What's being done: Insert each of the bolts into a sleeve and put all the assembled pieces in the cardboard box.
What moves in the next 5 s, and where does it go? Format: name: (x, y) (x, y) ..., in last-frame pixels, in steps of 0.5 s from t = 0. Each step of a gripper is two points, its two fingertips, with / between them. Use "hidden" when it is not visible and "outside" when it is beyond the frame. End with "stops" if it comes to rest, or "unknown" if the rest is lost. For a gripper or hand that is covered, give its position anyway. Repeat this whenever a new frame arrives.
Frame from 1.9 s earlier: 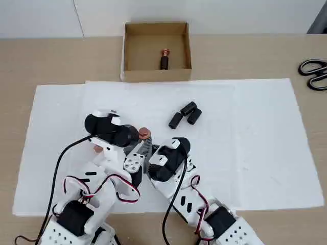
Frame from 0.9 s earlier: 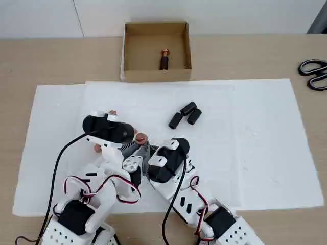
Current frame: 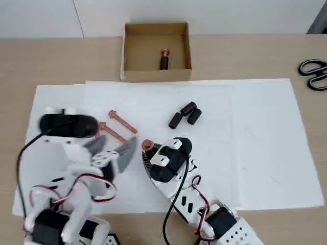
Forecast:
copper bolt: (149, 149) (186, 121) hidden hidden hidden (169, 43) (168, 46) (171, 48) hidden hidden hidden
black sleeve: (151, 153) (188, 127) hidden hidden hidden hidden hidden hidden hidden hidden hidden
left gripper: (106, 136)/(136, 137) (58, 143)/(90, 139) (66, 144)/(94, 138) (81, 147)/(108, 143) (89, 147)/(115, 145) stops
right gripper: (143, 152)/(155, 144) (178, 126)/(192, 121) (172, 36)/(185, 32) (166, 33)/(179, 29) (166, 36)/(179, 33) (167, 45)/(179, 41) (165, 53)/(177, 48) (167, 51)/(189, 45) (176, 41)/(199, 36) (187, 66)/(211, 62) (197, 92)/(222, 88)

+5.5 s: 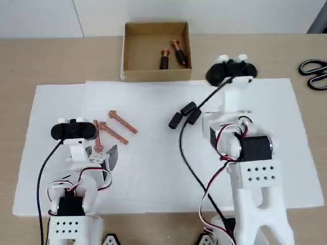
black sleeve: (194, 116) (194, 116) (194, 116) (194, 116) (194, 116) (199, 115) (205, 112) (212, 110) (221, 114) (227, 116) (226, 116)
left gripper: (90, 146)/(117, 144) (76, 146)/(103, 143) (61, 146)/(89, 142) (52, 145)/(81, 141) (52, 145)/(81, 141) (52, 144)/(81, 139) (51, 142)/(81, 137) (51, 139)/(81, 135) (79, 116)/(109, 113) (99, 108)/(127, 103) (105, 119)/(127, 108)
right gripper: (208, 117)/(234, 115) (199, 114)/(223, 115) (191, 110)/(212, 115) (186, 109)/(205, 115) (188, 111)/(201, 115) (193, 111)/(206, 113) (199, 109)/(212, 110) (205, 108)/(218, 107) (214, 112)/(227, 110) (220, 114)/(233, 112) (219, 114)/(232, 112)

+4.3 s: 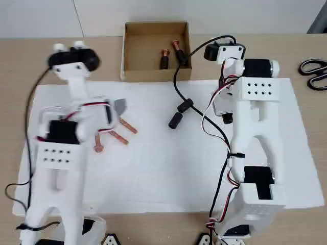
copper bolt: (123, 122) (123, 122) (123, 122) (123, 122) (123, 122) (126, 122) (130, 116) (127, 105) (122, 105) (123, 109) hidden
black sleeve: (227, 116) (227, 116) (225, 116) (223, 116) (221, 116) (221, 116) (222, 115) (227, 111) (238, 114) hidden (191, 129)
left gripper: (96, 103)/(125, 100) (105, 117)/(129, 107) (106, 121)/(125, 110) (106, 125)/(121, 112) (110, 123)/(120, 114) (118, 120)/(123, 114) (123, 111)/(130, 107) (122, 98)/(130, 96) (117, 95)/(125, 94) (120, 93)/(128, 92) (136, 77)/(146, 75)
right gripper: (220, 114)/(233, 112) (220, 114)/(233, 112) (218, 114)/(231, 112) (216, 114)/(229, 112) (215, 114)/(227, 112) (215, 114)/(227, 112) (216, 112)/(229, 110) (220, 110)/(234, 108) (223, 119)/(239, 116) (196, 127)/(209, 123) (182, 125)/(196, 123)

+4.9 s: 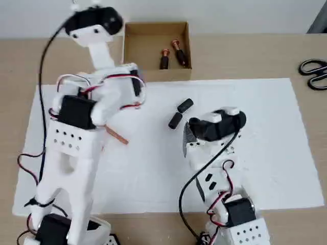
copper bolt: hidden (160, 79) (168, 88) (168, 94) (168, 99) (169, 104) (172, 108) (171, 109) (170, 117) (171, 129) (172, 132)
black sleeve: (196, 128) (176, 135) (176, 137) (176, 138) (176, 139) (175, 140) (175, 140) (175, 140) (174, 140) hidden hidden
left gripper: (130, 78)/(139, 76) (156, 76)/(166, 75) (164, 85)/(174, 85) (164, 91)/(174, 90) (164, 96)/(174, 96) (165, 101)/(175, 101) (168, 105)/(178, 106) (167, 107)/(177, 107) (166, 117)/(176, 116) (166, 128)/(176, 128) (157, 121)/(174, 123)
right gripper: (187, 123)/(201, 121) (168, 132)/(182, 128) (168, 135)/(181, 130) (167, 136)/(181, 131) (167, 137)/(181, 132) stops

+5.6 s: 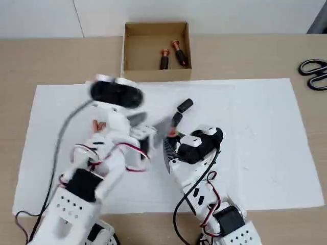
copper bolt: (165, 59) (165, 59) hidden hidden hidden hidden hidden (175, 57) stops
black sleeve: (164, 63) (164, 63) (164, 63) (164, 63) (164, 63) hidden hidden hidden hidden (176, 62) hidden
copper bolt: (173, 135) (198, 128) (193, 99) (180, 66) (167, 41) (157, 52) (147, 62) (145, 66) stops
black sleeve: (175, 141) (199, 133) hidden hidden hidden hidden (149, 67) stops
left gripper: (146, 114)/(171, 117) (71, 121)/(97, 118) (59, 128)/(84, 123) (62, 133)/(86, 129) (65, 138)/(88, 134) (65, 138)/(89, 135) (66, 139)/(89, 135) (68, 141)/(90, 138) (68, 141)/(90, 138) (78, 144)/(100, 143) (81, 145)/(102, 144)
right gripper: (165, 139)/(180, 133) (191, 129)/(205, 128) (186, 102)/(200, 100) (173, 70)/(187, 67) (164, 44)/(177, 41) (165, 47)/(182, 43) (166, 50)/(187, 46) (169, 61)/(191, 57) (171, 65)/(194, 61) (175, 96)/(196, 94) (173, 109)/(192, 106)

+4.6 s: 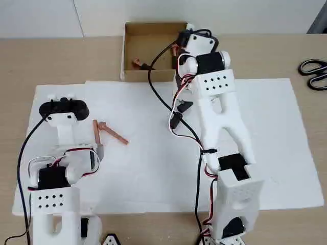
black sleeve: (175, 120) (175, 120) (175, 120) (176, 120) (178, 120) (183, 116) (203, 105) (215, 100) (215, 103) stops
left gripper: (81, 145)/(102, 144) (81, 145)/(102, 144) (81, 145)/(102, 144) (81, 145)/(102, 144) (81, 145)/(102, 144) (81, 144)/(103, 143) (82, 138)/(106, 134) (88, 135)/(109, 128) (98, 137)/(110, 126) (104, 135)/(112, 127) (109, 133)/(115, 128)
right gripper: (176, 104)/(197, 102) (172, 110)/(191, 107) (167, 117)/(186, 113) (167, 119)/(183, 115) (171, 118)/(184, 114) (176, 113)/(189, 110) (196, 103)/(209, 101) (208, 98)/(221, 97) (208, 101)/(221, 100) stops

